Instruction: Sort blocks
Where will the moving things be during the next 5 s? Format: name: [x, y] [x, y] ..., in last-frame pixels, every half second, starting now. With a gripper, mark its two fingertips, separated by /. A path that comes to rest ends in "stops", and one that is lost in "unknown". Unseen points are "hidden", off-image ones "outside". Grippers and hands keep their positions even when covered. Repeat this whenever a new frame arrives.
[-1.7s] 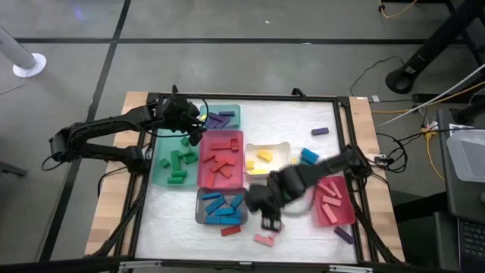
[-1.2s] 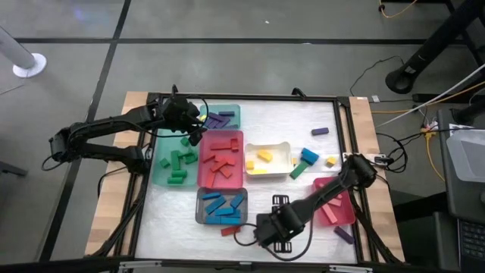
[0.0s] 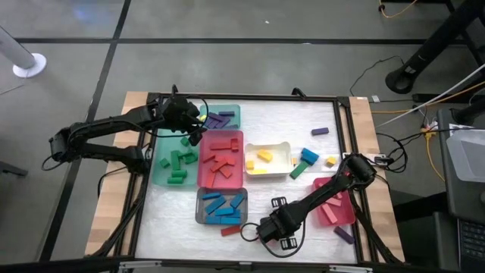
robot's left gripper: [202, 123]/[206, 129] [202, 123]/[206, 129] [202, 123]/[206, 129] [202, 123]/[206, 129] [202, 123]/[206, 129] [211, 117]/[215, 122] [216, 110]/[220, 115] stops
robot's right gripper: [283, 229]/[282, 221] [286, 230]/[286, 227] [301, 223]/[301, 220] [309, 219]/[310, 216] [344, 201]/[347, 199] [342, 201]/[345, 197] [341, 195]/[347, 187] [313, 165]/[317, 159] stops

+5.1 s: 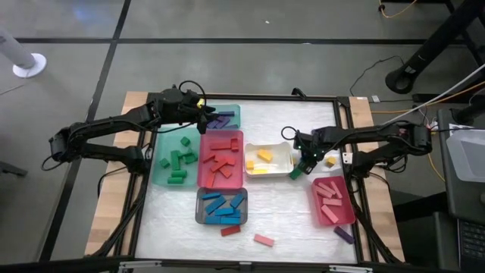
blue block: hidden [294, 148] [257, 129] [248, 163] [240, 191] [231, 206] [222, 208] stops
robot's left gripper: [216, 110]/[219, 115] [216, 110]/[219, 115] [223, 123]/[225, 130] [231, 124]/[233, 131] [230, 122]/[232, 130] [228, 126]/[230, 134] stops
robot's right gripper: [309, 163]/[312, 159] [297, 153]/[300, 149] [258, 134]/[261, 130] [244, 151]/[245, 146] [244, 196]/[243, 191] [235, 201]/[237, 192] [248, 198]/[251, 189] [287, 181]/[297, 176] [310, 169]/[322, 166] [303, 164]/[313, 169] [301, 159]/[310, 165]

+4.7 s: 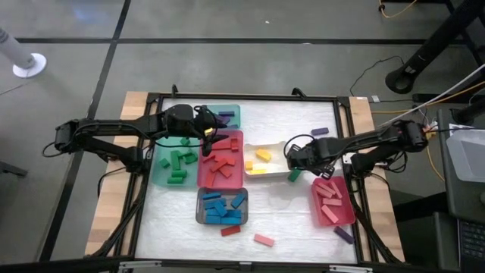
robot's right gripper: [301, 162]/[310, 168] [298, 159]/[307, 166] [298, 163]/[307, 169] [306, 160]/[315, 166] [305, 160]/[314, 166] [306, 163]/[314, 164] [303, 162]/[303, 162] [303, 164]/[303, 164] [308, 159]/[308, 159] [308, 161]/[308, 161] [309, 169]/[312, 169]

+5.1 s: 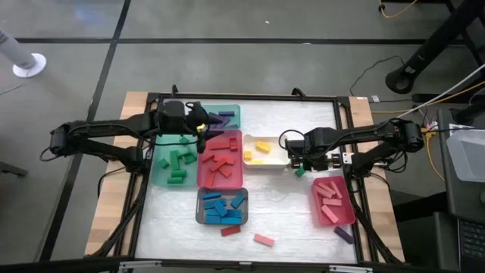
white tray: [266, 152] [266, 152] [266, 152] [266, 152] [266, 152] [266, 152] [266, 152] [274, 145] [278, 143] [277, 143] [274, 143]
robot's left gripper: [223, 123]/[225, 132] [207, 118]/[210, 126] stops
robot's right gripper: [311, 170]/[316, 170] [309, 172]/[317, 175] [306, 162]/[313, 167] [307, 159]/[314, 164] [308, 162]/[314, 167] [308, 161]/[314, 166] [306, 164]/[311, 169] [309, 168]/[315, 172] [308, 166]/[314, 171] [304, 166]/[309, 170] [295, 167]/[301, 171]

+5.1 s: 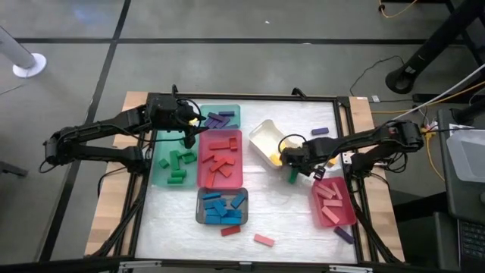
green block: [294, 174] [268, 162] [238, 144] [214, 128] [204, 117] [206, 115] [206, 114] [206, 114] [185, 123] [171, 143] [170, 153]
robot's left gripper: [206, 119]/[208, 128] [205, 119]/[207, 127] [195, 119]/[197, 125] [192, 134]/[195, 138] [194, 123]/[198, 127] [204, 121]/[208, 125] [206, 119]/[208, 121] [206, 120]/[207, 121] [185, 128]/[187, 129] [167, 149]/[169, 150] [168, 148]/[172, 152]
robot's right gripper: [294, 167]/[299, 170] [260, 160]/[264, 163] [240, 141]/[243, 143] [210, 115]/[214, 113] [199, 110]/[204, 108] [201, 106]/[207, 104] [202, 106]/[207, 105] [199, 109]/[206, 106] [212, 116]/[219, 111] [266, 121]/[275, 116] [283, 133]/[292, 127]

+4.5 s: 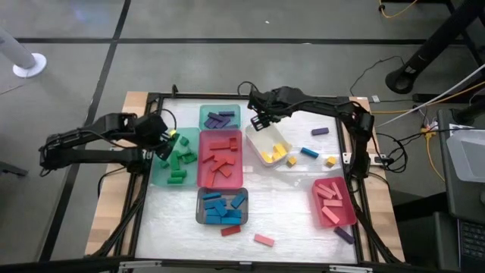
green block: [171, 143] [170, 153] [170, 161] stops
white tray: [268, 141] [265, 143] [262, 146] [258, 151] [258, 151] [261, 161] stops
yellow cube: [292, 162] [292, 162] [292, 162] [292, 162] [292, 162] hidden hidden hidden [251, 149] stops
robot's right gripper: [266, 121]/[275, 116] [283, 133]/[292, 127] [278, 149]/[286, 143] [282, 164]/[291, 158] [289, 165]/[297, 158] [290, 166]/[296, 160] [291, 167]/[296, 162] [268, 159]/[275, 154] [265, 160]/[273, 153] [292, 147]/[297, 140] [305, 160]/[310, 154]

